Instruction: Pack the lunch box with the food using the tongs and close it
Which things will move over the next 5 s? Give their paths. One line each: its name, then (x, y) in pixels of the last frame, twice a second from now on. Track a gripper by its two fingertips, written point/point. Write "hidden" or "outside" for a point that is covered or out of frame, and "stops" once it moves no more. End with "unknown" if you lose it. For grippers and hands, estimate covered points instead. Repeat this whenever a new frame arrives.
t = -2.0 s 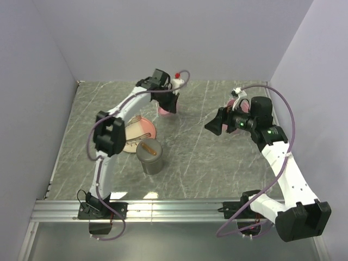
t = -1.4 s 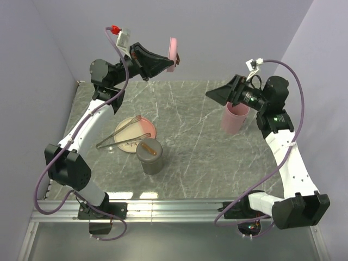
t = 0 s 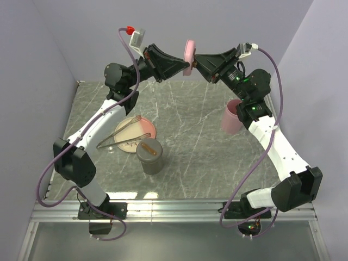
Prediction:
pink lid with brown handle: (189, 58) (190, 57) (193, 57) (206, 67) (228, 87) (241, 101) (242, 104) (240, 105) (238, 106) stops
robot's left gripper: (189, 62)/(189, 62) (192, 63)/(192, 63) (193, 63)/(192, 65) (175, 60)/(179, 66) (156, 71)/(167, 82) (152, 80)/(164, 91) (152, 84)/(163, 95) (150, 84)/(162, 94) stops
robot's right gripper: (194, 55)/(193, 61) (195, 57)/(195, 58) (198, 58)/(198, 58) (210, 64)/(210, 64) (238, 84)/(238, 84) (245, 99)/(245, 99) (246, 100)/(246, 100) (242, 101)/(242, 101) (240, 102)/(240, 102) (242, 103)/(242, 103) (237, 103)/(237, 103)

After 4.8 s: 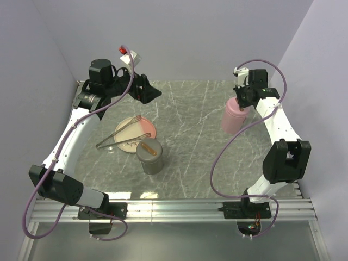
pink lid with brown handle: (238, 107) (236, 107) (235, 108) (235, 108) (234, 108) (233, 108) (233, 109) (233, 109) (229, 111) (220, 119) (204, 140)
pink cylindrical container: (234, 117) (233, 117) (233, 117) (232, 117) (232, 117) (231, 118) (230, 118) (230, 118) (227, 121) (219, 129) (203, 149)
robot's left gripper: (149, 82)/(161, 92) (149, 82)/(161, 92) (149, 82)/(161, 92) (148, 82)/(160, 91) (148, 82)/(160, 91) (149, 84)/(161, 93) (149, 85)/(161, 94) (151, 87)/(162, 96) (151, 88)/(162, 95) (146, 89)/(158, 94) (144, 87)/(156, 93)
robot's right gripper: (240, 103)/(240, 103) (238, 103)/(238, 103) (236, 105)/(236, 105) (236, 106)/(236, 106) (234, 106)/(236, 105) (230, 108)/(236, 106) (238, 91)/(246, 90) (244, 88)/(250, 90) (236, 97)/(239, 100) (218, 119)/(221, 122) (196, 136)/(199, 138)

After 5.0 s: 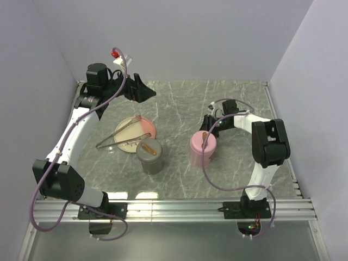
pink lid with brown handle: (203, 142) (201, 151) (201, 153) (201, 153) (194, 152) (182, 150) stops
pink cylindrical container: (202, 150) (200, 159) (200, 160) (200, 160) (193, 160) (182, 158) stops
robot's left gripper: (144, 87)/(155, 93) (144, 92)/(155, 97) (140, 95)/(152, 101) (141, 96)/(152, 102) (140, 97)/(152, 103) (139, 97)/(151, 104) (135, 105)/(146, 112) (135, 117)/(144, 128) (135, 123)/(143, 134) (134, 140)/(137, 156) (147, 141)/(148, 156)
robot's right gripper: (195, 138)/(198, 140) (191, 144)/(195, 145) (229, 118)/(237, 114) (224, 160)/(226, 147) (204, 163)/(206, 148) (192, 161)/(193, 147) (199, 144)/(203, 129) (186, 149)/(191, 134) (182, 154)/(185, 139) (180, 155)/(184, 142) (180, 156)/(183, 143)

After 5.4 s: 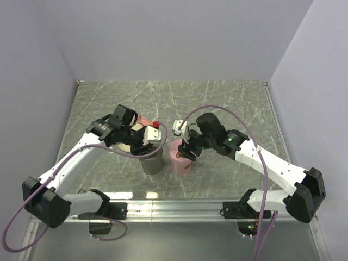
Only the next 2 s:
robot's left gripper: (153, 144)/(152, 155) (154, 145)/(153, 156) (154, 142)/(154, 155) (156, 126)/(158, 146) (131, 91)/(145, 97)
robot's right gripper: (180, 156)/(183, 144) (180, 156)/(183, 144) (181, 157)/(184, 144) (181, 142)/(186, 126) (204, 106)/(220, 96)

